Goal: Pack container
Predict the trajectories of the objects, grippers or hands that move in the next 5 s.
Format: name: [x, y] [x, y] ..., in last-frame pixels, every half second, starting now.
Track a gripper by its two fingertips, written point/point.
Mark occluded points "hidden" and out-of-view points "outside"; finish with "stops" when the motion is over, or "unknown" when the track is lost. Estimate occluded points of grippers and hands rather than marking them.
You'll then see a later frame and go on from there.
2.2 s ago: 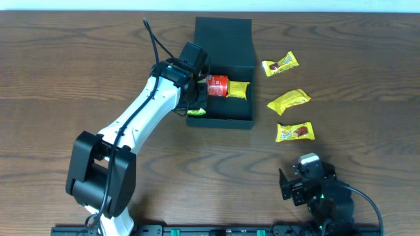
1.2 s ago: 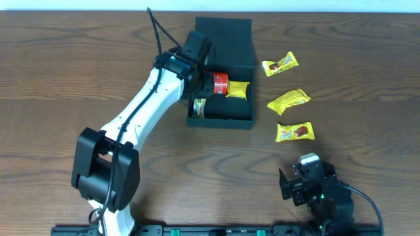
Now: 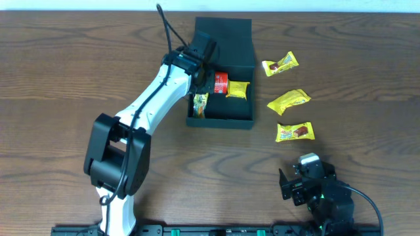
robot's left gripper: [201, 84]/[202, 84] [202, 92]/[202, 92] [201, 93]/[201, 93] [203, 67]/[203, 67] [194, 61]/[195, 61] [193, 63]/[194, 63] [169, 56]/[196, 57] [148, 53]/[176, 50] stops
robot's right gripper: [281, 170]/[312, 159] [281, 170]/[312, 159] [281, 170]/[312, 159] [281, 170]/[312, 159] [281, 170]/[312, 159] [267, 154]/[294, 140] [293, 134]/[311, 123] [306, 58]/[325, 68] [291, 66]/[307, 84] [290, 110]/[309, 136] [293, 122]/[304, 140]

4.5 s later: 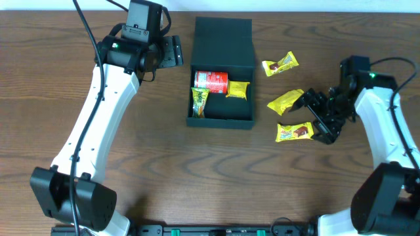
yellow packet with chocolate picture: [295, 132] [295, 132] [295, 133] [294, 133] [273, 96] [244, 86] [226, 101] [222, 103] [218, 104] stops
robot's left gripper: [147, 54]/[176, 51] [147, 56]/[175, 53] [147, 56]/[175, 53] [147, 56]/[176, 53] [140, 55]/[168, 51] [117, 65]/[145, 58] [117, 65]/[145, 58] [117, 65]/[145, 58] [116, 64]/[145, 58] [109, 66]/[138, 60] [108, 66]/[138, 60]
robot's right gripper: [290, 110]/[309, 136] [293, 122]/[304, 140] [288, 127]/[296, 139] [290, 132]/[292, 135] [287, 95]/[287, 95] [229, 94]/[229, 94] [220, 96]/[220, 96] [221, 104]/[221, 104] [219, 113]/[219, 113] [215, 107]/[215, 107] [216, 106]/[216, 106]

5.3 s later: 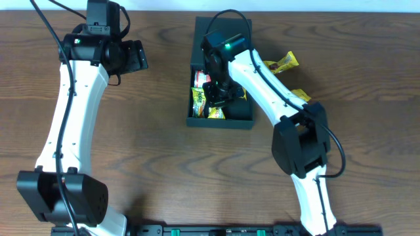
robot's right gripper: [217, 109]/[217, 109] [210, 110]/[223, 107] [232, 103]/[232, 103] [234, 107]/[234, 107] [232, 111]/[232, 111] [223, 114]/[223, 114] [226, 110]/[226, 110] [281, 68]/[291, 71] [272, 52]/[280, 63] [274, 59]/[279, 69] [283, 60]/[286, 69]

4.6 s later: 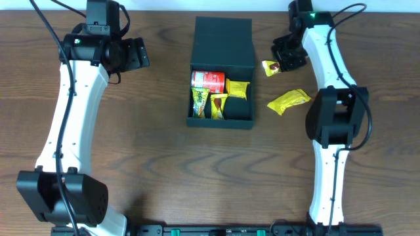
yellow packet with chocolate picture: [280, 64] [280, 64] [280, 64] [280, 66] [275, 51] [262, 52] [242, 81] [244, 89] [246, 95] [231, 100] [235, 103]
robot's right gripper: [276, 59]/[280, 69] [283, 61]/[286, 69] [282, 61]/[285, 69] [281, 66]/[281, 67] [279, 59]/[279, 59] [241, 61]/[241, 61] [238, 83]/[238, 83] [243, 94]/[243, 94] [239, 94]/[239, 94] [230, 99]/[230, 99] [237, 101]/[237, 101]

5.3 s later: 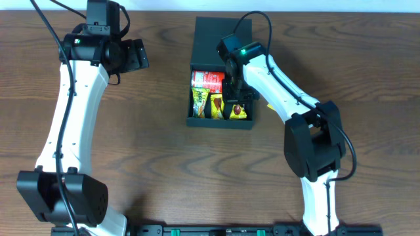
plain yellow snack packet: [289, 101] [289, 101] [289, 101] [289, 101] [289, 101] [289, 101] [289, 101] [292, 102] [294, 104] [294, 104] [276, 95]
robot's right gripper: [237, 104]/[237, 104] [233, 109]/[233, 109] [228, 110]/[228, 110] [226, 109]/[235, 109] [227, 97]/[238, 98] [275, 84]/[291, 89] [280, 104]/[290, 111] [280, 104]/[286, 109] [283, 106]/[288, 109] [286, 101]/[292, 106] [289, 107]/[289, 107]

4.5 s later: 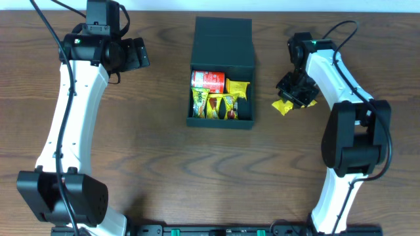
plain yellow snack packet: [294, 104] [276, 95] [259, 86] [241, 77] [241, 89] [241, 100] [241, 103] stops
robot's right gripper: [286, 101]/[292, 106] [289, 107]/[289, 107] [287, 85]/[287, 85] [245, 87]/[245, 87] [245, 97]/[245, 97] [243, 109]/[243, 109] [245, 115]/[245, 115] [248, 118]/[249, 117] [240, 88]/[240, 88] [235, 87]/[235, 87] [243, 103]/[243, 103]

